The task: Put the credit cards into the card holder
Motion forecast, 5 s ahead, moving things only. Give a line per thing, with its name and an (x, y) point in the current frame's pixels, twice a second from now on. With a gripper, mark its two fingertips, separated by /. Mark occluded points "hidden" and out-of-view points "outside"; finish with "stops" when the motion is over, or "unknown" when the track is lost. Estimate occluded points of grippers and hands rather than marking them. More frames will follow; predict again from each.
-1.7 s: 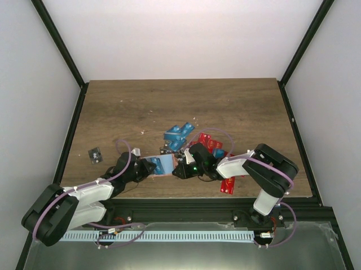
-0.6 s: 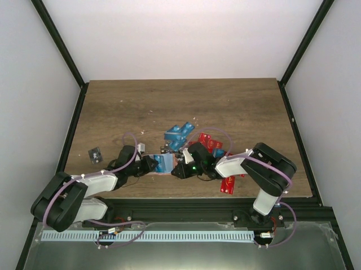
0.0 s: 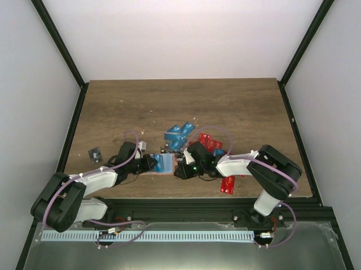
robot's right gripper: (175, 174)/(178, 173) (172, 166)/(175, 165) (174, 165)/(175, 165) (175, 165)/(176, 165) (175, 166)/(176, 166) (175, 166)/(175, 166) (174, 167)/(174, 167) (172, 167)/(172, 167) (171, 167)/(171, 167) stops

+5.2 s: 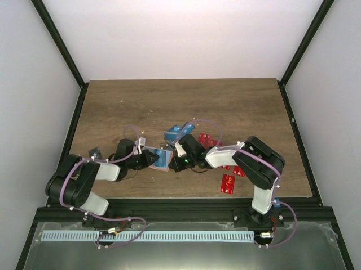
blue credit card: (160, 158) (162, 157) (164, 158) (167, 162) (169, 162) (168, 162) (167, 162) (167, 162) (169, 160) stops
pink card holder with clear sleeves: (155, 158) (157, 157) (157, 157) (160, 161) (162, 163) (161, 163) (161, 163) (161, 162) (162, 161) stops
robot's left gripper: (159, 156)/(159, 156) (160, 156)/(160, 156) (162, 157)/(162, 157) (166, 160)/(166, 160) (167, 161)/(167, 161) (162, 163)/(168, 161) (158, 162)/(161, 162) (161, 164)/(163, 163) (164, 161)/(165, 161) stops
robot's right gripper: (170, 166)/(170, 166) (172, 164)/(172, 164) (175, 163)/(175, 163) (180, 160)/(180, 160) (181, 159)/(181, 159) (185, 160)/(185, 160) (181, 161)/(181, 161) (177, 162)/(178, 162) stops

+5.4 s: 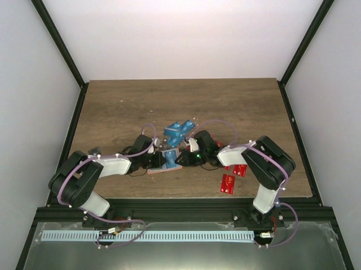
blue credit card: (171, 159) (170, 159) (170, 159) (170, 159) (170, 159) (170, 159) (170, 159) (170, 159) (168, 160) (163, 160) (148, 162)
pink card holder with clear sleeves: (164, 161) (164, 161) (164, 161) (164, 161) (164, 161) (164, 161) (164, 161) (164, 161) (162, 161) (159, 161) (151, 160)
robot's left gripper: (166, 161)/(166, 161) (165, 161)/(165, 161) (165, 161)/(165, 161) (165, 161)/(165, 161) (165, 161)/(165, 161) (165, 161)/(165, 161) (165, 161)/(165, 161) (165, 161)/(165, 161) (165, 160)/(165, 160) (157, 161)/(163, 160) (142, 157)/(151, 155)
robot's right gripper: (176, 161)/(180, 161) (176, 161)/(180, 161) (174, 160)/(177, 160) (174, 161)/(178, 161) (173, 162)/(176, 162) (173, 162)/(176, 162) (172, 162)/(175, 162) (172, 162)/(175, 162) (170, 162)/(174, 161) (164, 160)/(168, 159) (146, 161)/(151, 160)

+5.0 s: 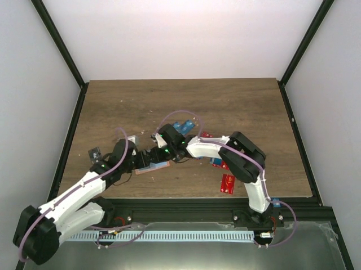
pink card holder with clear sleeves: (151, 160) (150, 160) (150, 160) (152, 160) (156, 159) (161, 158) stops
red VIP credit card: (227, 184) (227, 184) (227, 184) (227, 184) (227, 184) (227, 184) (225, 184) (218, 188) (212, 192) (209, 194) (208, 194)
robot's left gripper: (142, 157)/(152, 155) (137, 159)/(146, 157) (133, 156)/(146, 151) (130, 162)/(148, 157) (140, 159)/(153, 156) (143, 158)/(156, 157) (142, 155)/(156, 154) (143, 155)/(156, 154) (154, 158)/(165, 159) (179, 175)/(185, 179) (192, 185)/(197, 188)
robot's right gripper: (147, 161)/(151, 160) (139, 163)/(146, 161) (165, 156)/(174, 153) (195, 162)/(211, 162) (209, 170)/(230, 174) (218, 179)/(237, 186) (222, 177)/(231, 180) (195, 184)/(205, 185) (203, 189)/(215, 192) (208, 197)/(222, 203) (207, 194)/(216, 200)

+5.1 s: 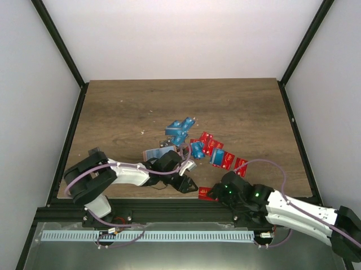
red VIP credit card: (208, 194) (205, 191) (199, 177) (190, 153) (180, 138) (173, 134) (170, 134) (167, 134) (159, 146) (154, 156) (155, 156)
robot's left gripper: (193, 185)/(198, 189) (197, 186)/(201, 189) (192, 173)/(198, 177) (171, 150)/(180, 152) (165, 145)/(171, 144) (170, 140)/(173, 140) (169, 139)/(171, 140) (168, 138)/(168, 138) (152, 145)/(152, 145) (154, 158)/(154, 158) (156, 158)/(156, 158)
robot's right gripper: (207, 194)/(216, 200) (211, 197)/(213, 198) (209, 192)/(209, 192) (198, 167)/(198, 167) (187, 145)/(187, 145) (179, 144)/(179, 144) (175, 144)/(175, 144) (174, 145)/(173, 147) (165, 141)/(176, 142) (173, 157)/(188, 154) (178, 153)/(184, 152)

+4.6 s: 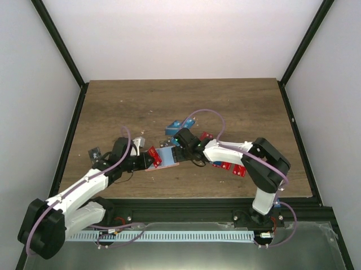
red VIP credit card: (154, 156) (156, 156) (157, 155) (158, 156) (159, 157) (159, 163) (157, 163) (156, 161) (158, 160) (159, 158) (159, 157)
robot's left gripper: (154, 159)/(154, 159) (156, 158)/(156, 158) (157, 157)/(157, 157) (157, 158)/(157, 158) (159, 159)/(159, 159) (159, 165)/(159, 165) (158, 168)/(158, 168) (156, 162)/(156, 162) (158, 162)/(158, 162) (159, 161)/(159, 161) (160, 159)/(160, 159)
robot's right gripper: (173, 154)/(187, 151) (178, 153)/(183, 152) (177, 155)/(182, 153) (177, 155)/(181, 154) (178, 157)/(182, 156) (179, 165)/(182, 164) stops

